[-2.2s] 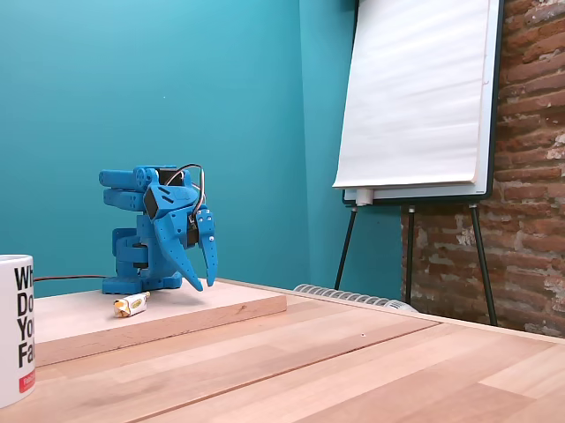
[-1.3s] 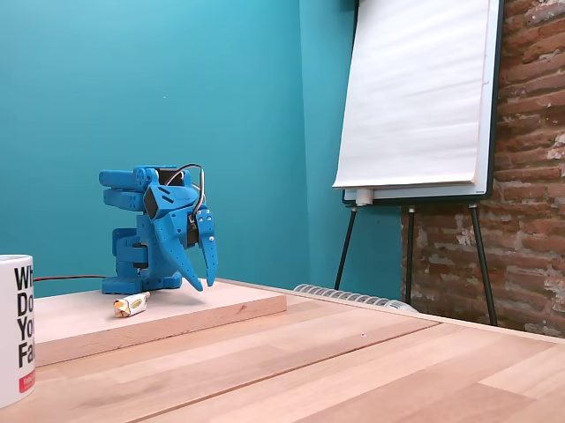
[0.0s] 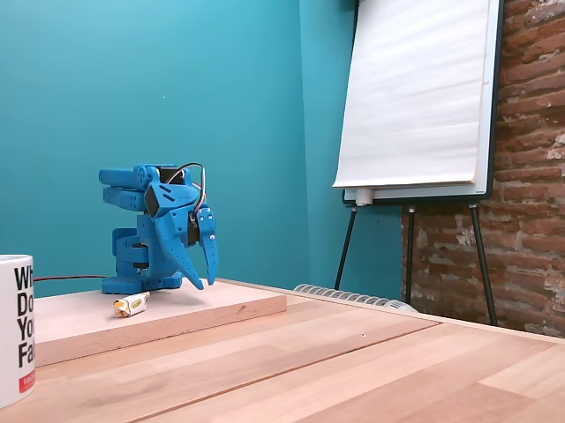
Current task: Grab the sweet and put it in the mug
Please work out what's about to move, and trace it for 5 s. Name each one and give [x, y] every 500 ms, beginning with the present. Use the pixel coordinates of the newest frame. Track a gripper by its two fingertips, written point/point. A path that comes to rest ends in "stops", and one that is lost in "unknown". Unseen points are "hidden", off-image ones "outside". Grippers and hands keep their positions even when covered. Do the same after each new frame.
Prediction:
white and yellow wrapped sweet: [132, 305] [132, 305] [132, 305] [132, 305] [132, 305] [132, 305] [132, 305] [132, 305] [132, 305] [132, 305] [115, 287]
blue robot gripper: [201, 289]/[211, 285] [203, 279]/[220, 272] [179, 246]/[232, 229] [151, 259]/[217, 242] [123, 286]/[194, 269] [113, 299]/[186, 284] [114, 305]/[186, 289] [116, 310]/[187, 295] [112, 313]/[173, 303] [112, 315]/[154, 312] [103, 293]/[129, 293]

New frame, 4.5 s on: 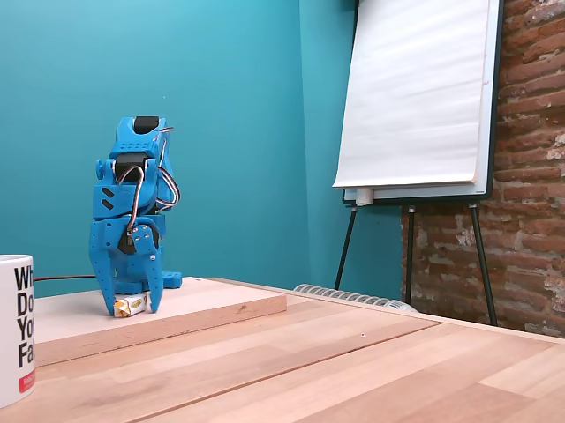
white and yellow wrapped sweet: [132, 305] [115, 287] [90, 208] [29, 174] [3, 208] [10, 223] [13, 231] [4, 242] hidden hidden hidden
blue robot gripper: [112, 315]/[154, 312] [103, 293]/[129, 293] [77, 210]/[98, 212] [16, 168]/[32, 174] [1, 197]/[4, 204] [2, 214]/[12, 222] [3, 222]/[16, 231] [1, 225]/[5, 235] [0, 226]/[4, 232] [20, 228]/[31, 227] [123, 235]/[135, 233]

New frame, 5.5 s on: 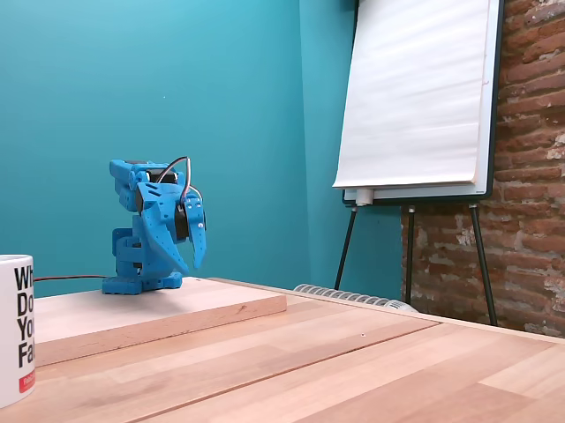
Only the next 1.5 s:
blue robot gripper: [186, 272]/[197, 268] [195, 293]/[204, 289] stops

